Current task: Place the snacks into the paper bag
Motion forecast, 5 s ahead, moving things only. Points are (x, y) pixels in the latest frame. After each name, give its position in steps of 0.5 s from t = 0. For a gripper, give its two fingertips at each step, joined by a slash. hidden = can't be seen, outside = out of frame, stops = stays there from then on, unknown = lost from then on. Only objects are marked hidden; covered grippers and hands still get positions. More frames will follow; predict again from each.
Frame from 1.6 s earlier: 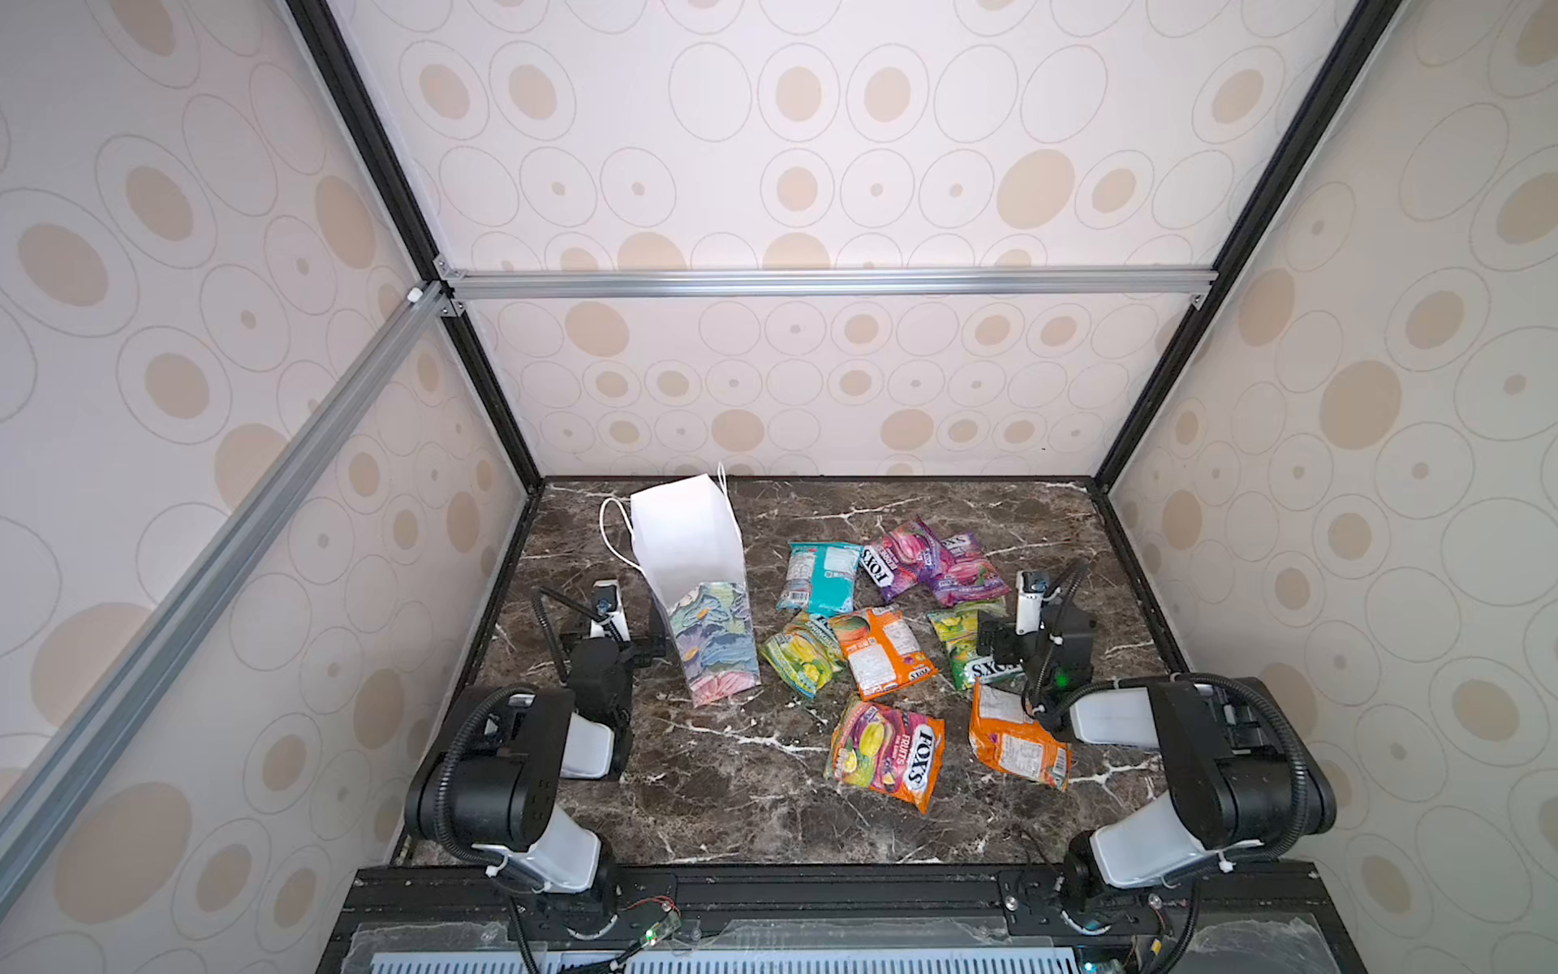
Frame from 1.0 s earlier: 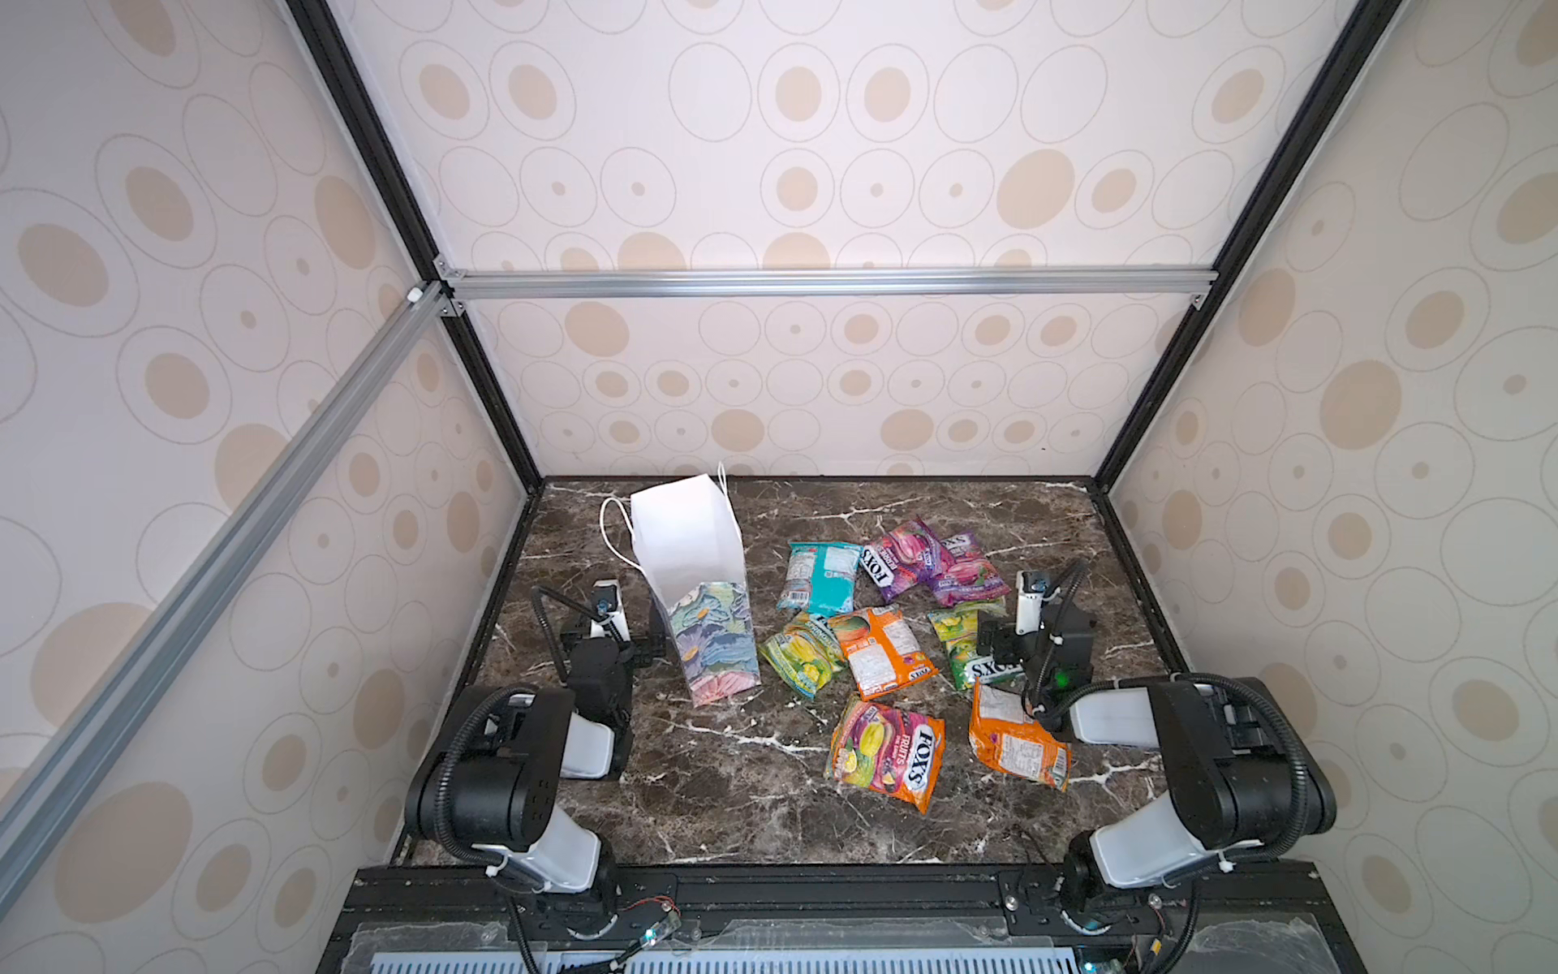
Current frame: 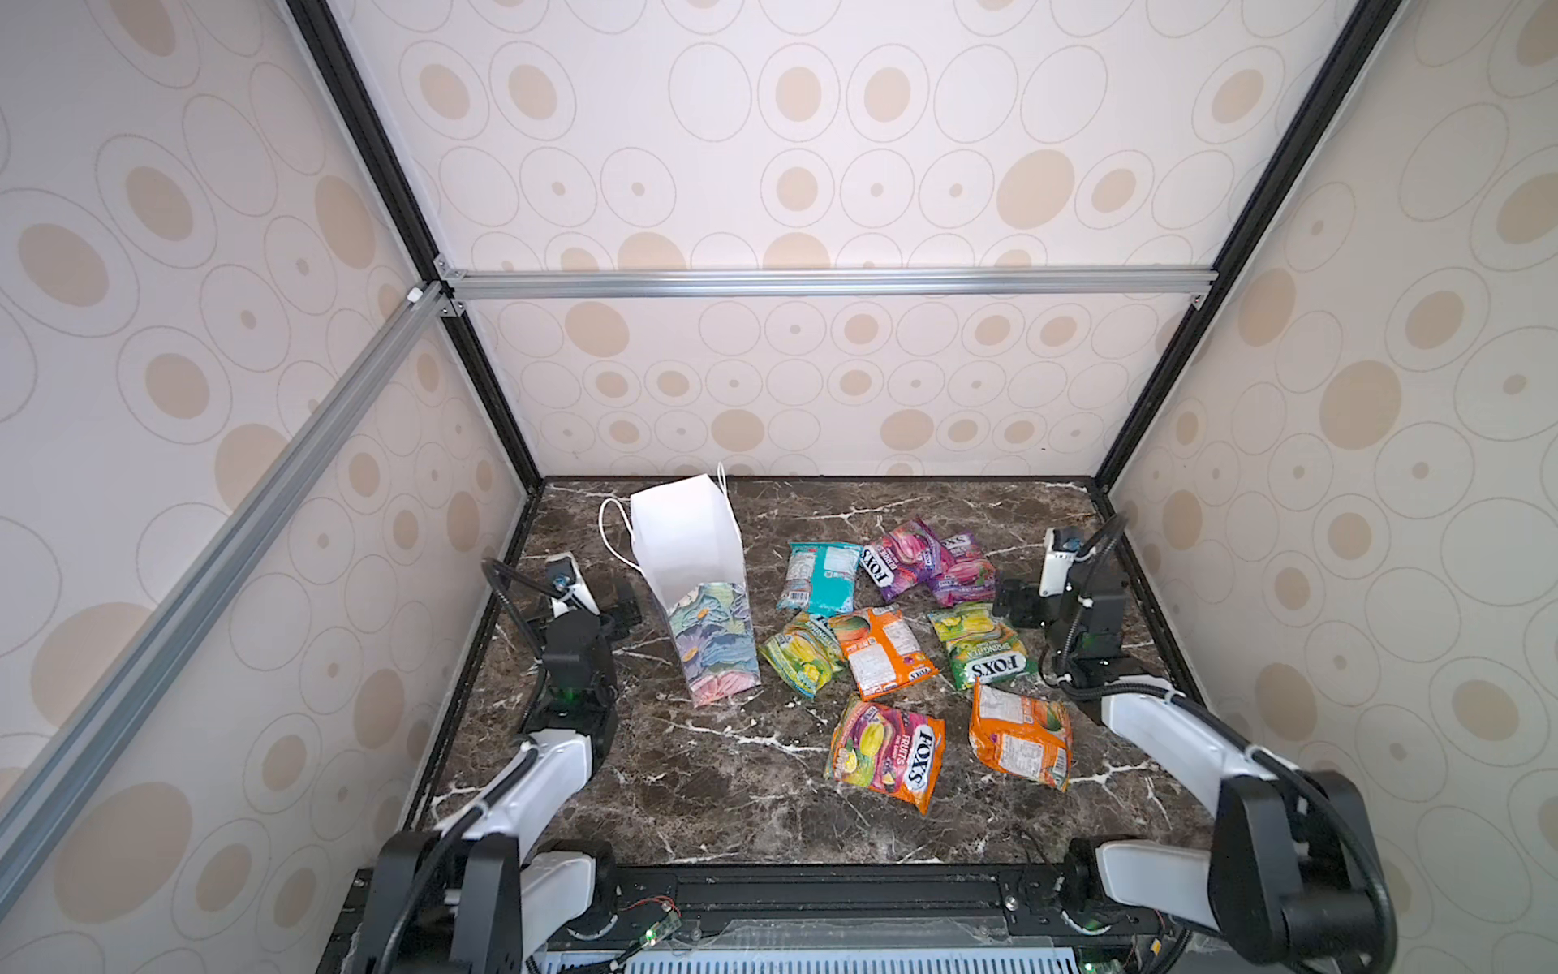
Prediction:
left gripper: (631, 577)/(618, 582) (636, 548)/(614, 553) (641, 518)/(610, 523) (645, 507)/(609, 510) (627, 512)/(595, 515) (643, 514)/(601, 518) (631, 512)/(601, 515) (616, 515)/(601, 516) stops
right gripper: (996, 587)/(1005, 580) (946, 607)/(962, 595) (896, 627)/(918, 610) (888, 651)/(912, 631) (921, 675)/(945, 653) (950, 695)/(970, 670) (963, 719)/(981, 693) (961, 735)/(978, 708) (942, 751)/(960, 722) (908, 775)/(927, 739) (910, 788)/(925, 747)

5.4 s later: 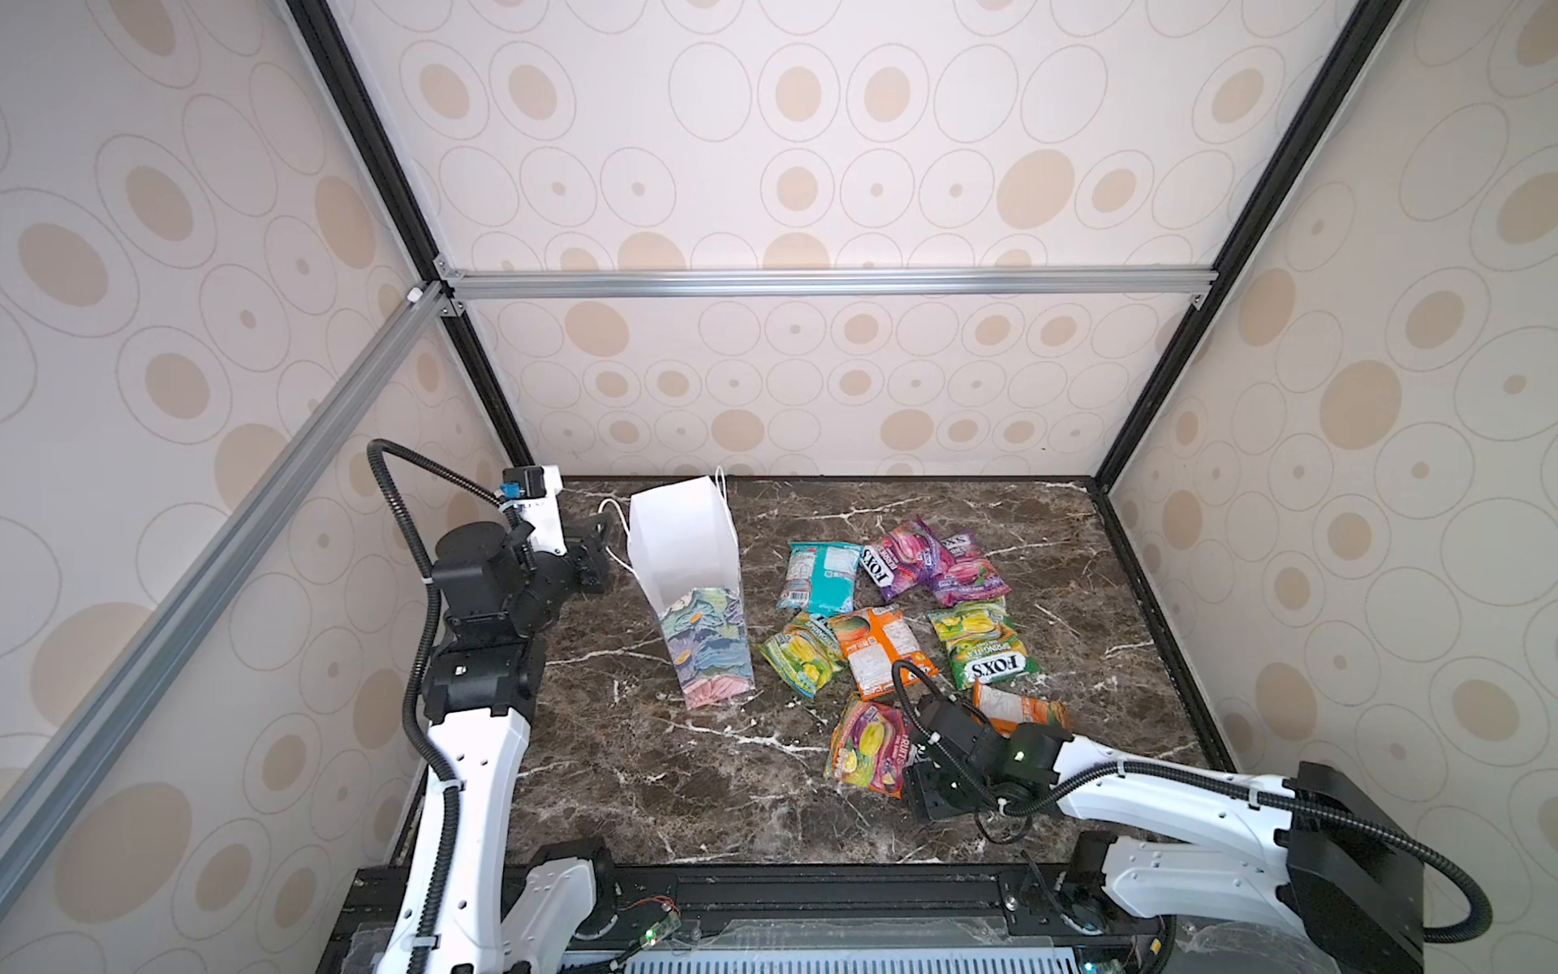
pink and orange Fox's candy packet: (886, 752) (886, 752) (886, 752) (889, 752) (891, 750) (893, 743) (901, 733) (913, 721) (915, 718) (920, 718) (913, 697)
right gripper: (908, 791)/(925, 750) (910, 791)/(925, 752) (910, 789)/(923, 757) (913, 779)/(920, 765) (918, 774)/(923, 765) (923, 765)/(927, 755) (930, 755)/(935, 745) (935, 743)/(940, 733) (930, 730)/(935, 721) (935, 719)/(939, 709) (927, 693)/(932, 684)

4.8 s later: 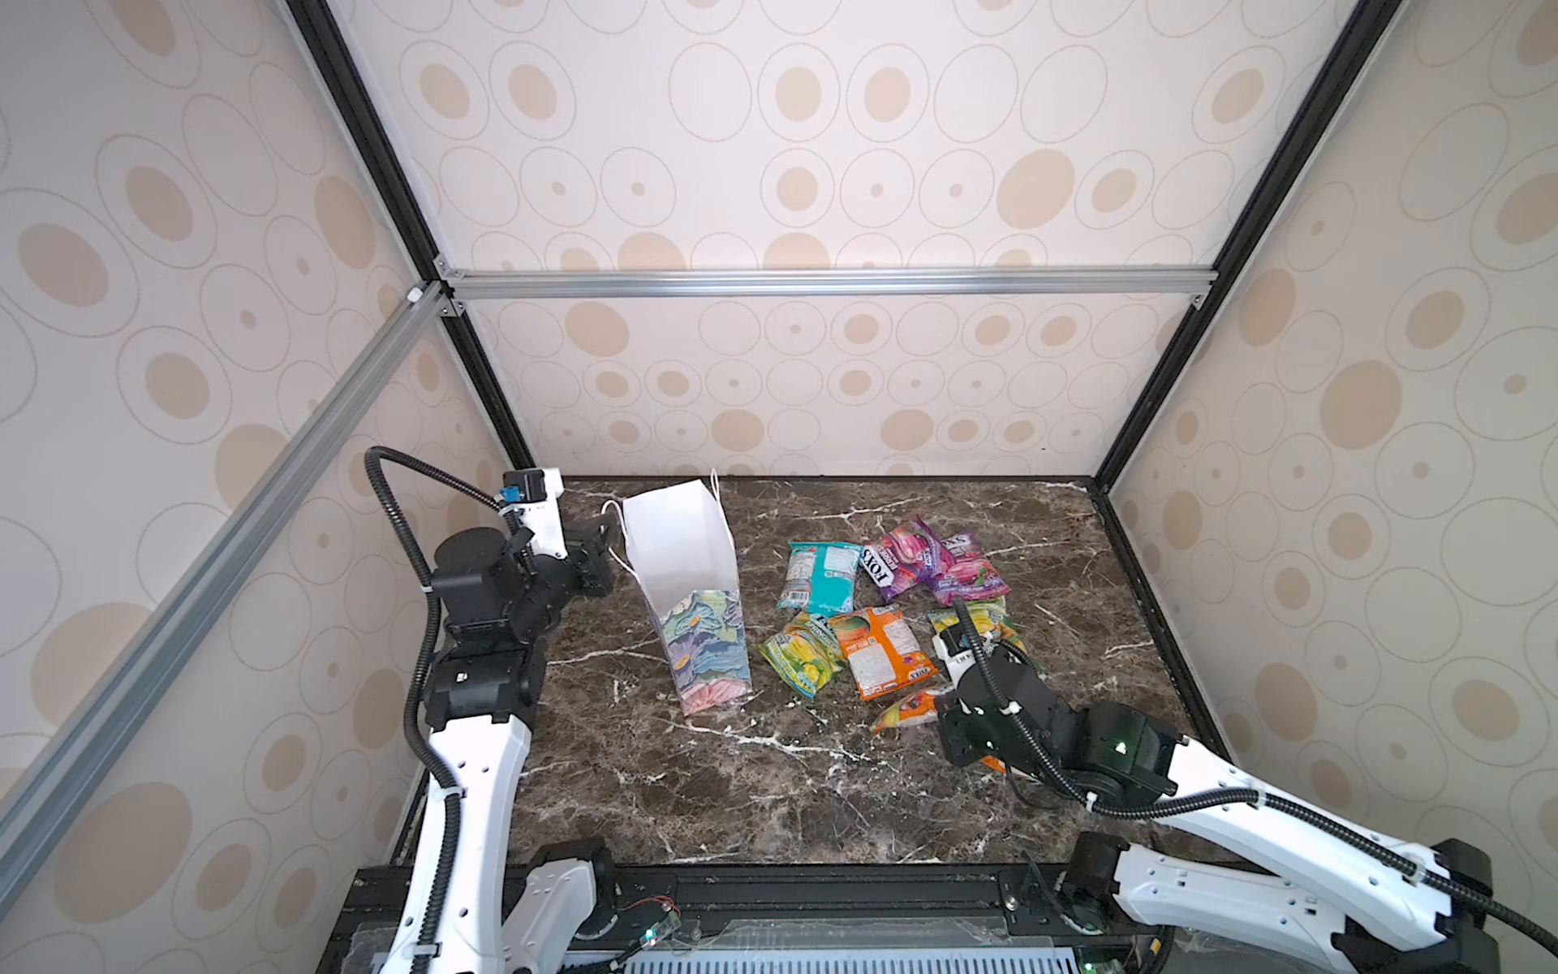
pink and orange Fox's candy packet: (920, 706) (902, 684) (885, 663) (856, 634) (829, 606) (797, 580) (728, 571) (667, 560) (650, 567) (661, 561) (673, 565)
right gripper: (935, 704)/(940, 694) (915, 678)/(920, 668) (895, 652)/(900, 643) (870, 622)/(874, 613) (846, 590)/(851, 581) (812, 560)/(816, 553) (741, 549)/(745, 542) (679, 534)/(684, 527) (657, 538)/(662, 531) (668, 537)/(673, 529) (678, 541)/(684, 534)

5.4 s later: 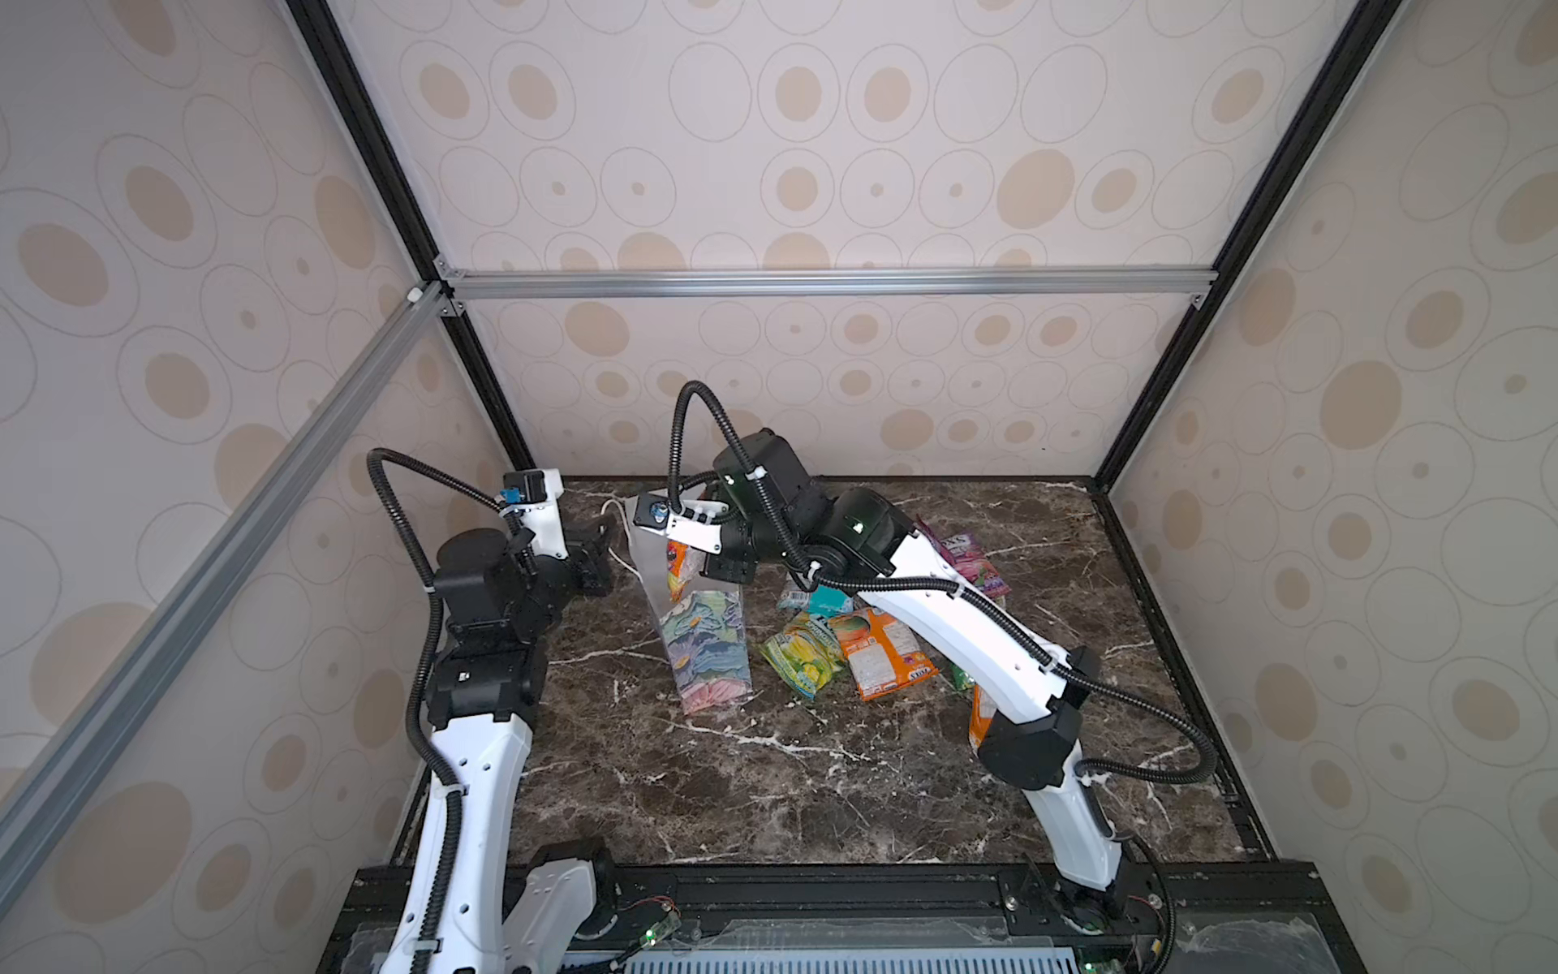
pink and orange Fox's candy packet: (682, 577) (688, 605) (693, 622) stops
right gripper: (684, 550)/(691, 543) (687, 575)/(695, 567) (687, 588)/(699, 572) (685, 595)/(707, 568) (715, 597)/(737, 568) (773, 613)/(795, 584) (839, 636)/(861, 608) (901, 653)/(924, 628) (937, 670)/(965, 652) (948, 685)/(980, 671) (950, 698)/(984, 683)

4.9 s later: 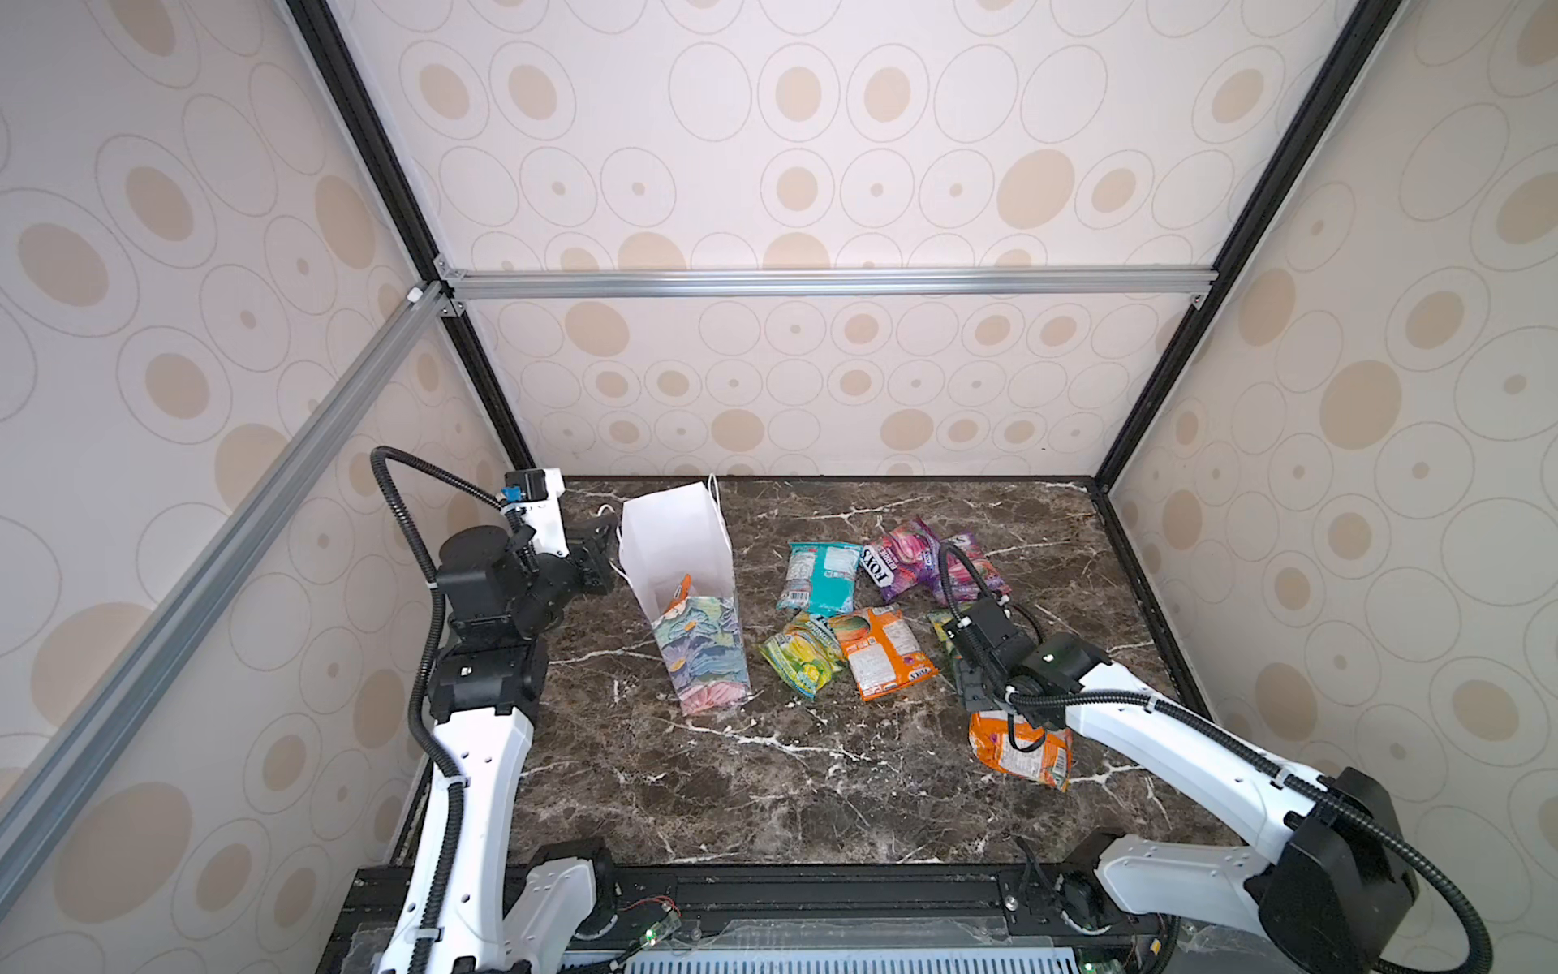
orange Fox's candy packet: (1018, 735) (1018, 735) (1018, 735) (1018, 735) (1018, 735) (1018, 735) (1019, 735) (1020, 735) (1014, 733) (1003, 730) (987, 724)
right gripper: (949, 696)/(983, 682) (952, 707)/(986, 689) (954, 718)/(986, 694) (957, 730)/(986, 699) (959, 733)/(986, 699) (963, 730)/(983, 703) (969, 723)/(980, 707) (973, 716)/(978, 706) (970, 710)/(974, 700) (964, 699)/(970, 689) (956, 683)/(963, 673)

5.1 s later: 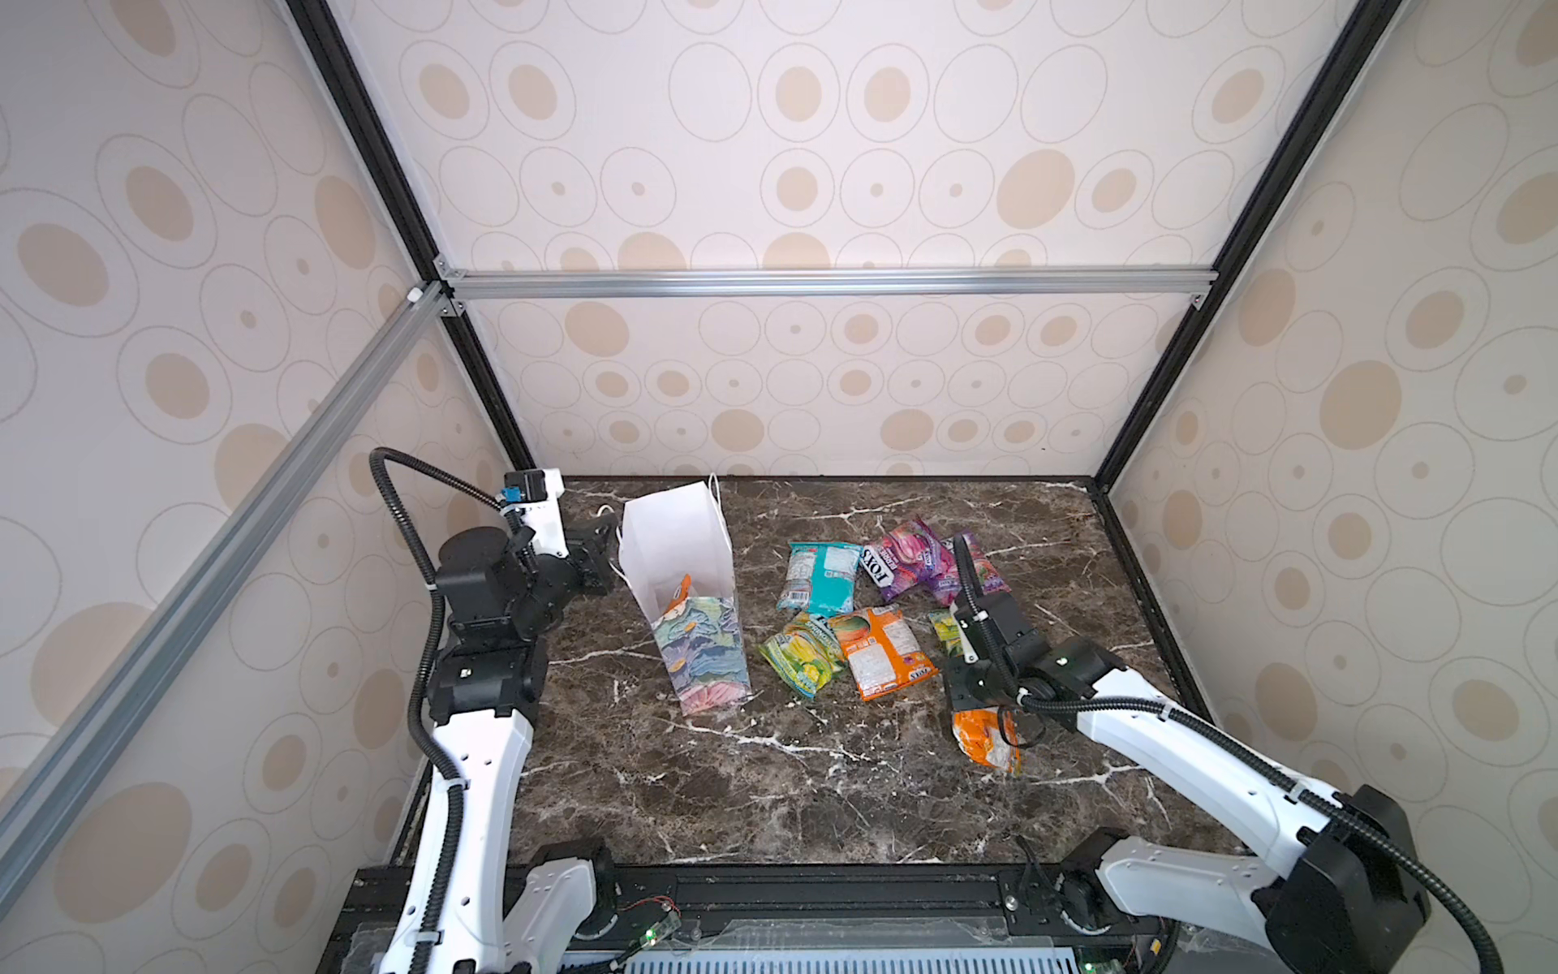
orange Fox's candy packet: (983, 723) (957, 699) (947, 665) (916, 642) (886, 618) (823, 588) (757, 570) (691, 557) (669, 544) stops
right gripper: (954, 679)/(962, 670) (952, 660)/(959, 650) (942, 628)/(949, 618) (907, 605)/(914, 595) (872, 582)/(879, 572) (804, 553)/(811, 546) (740, 533)/(747, 526) (682, 517)/(686, 510) (652, 510)/(657, 502) stops

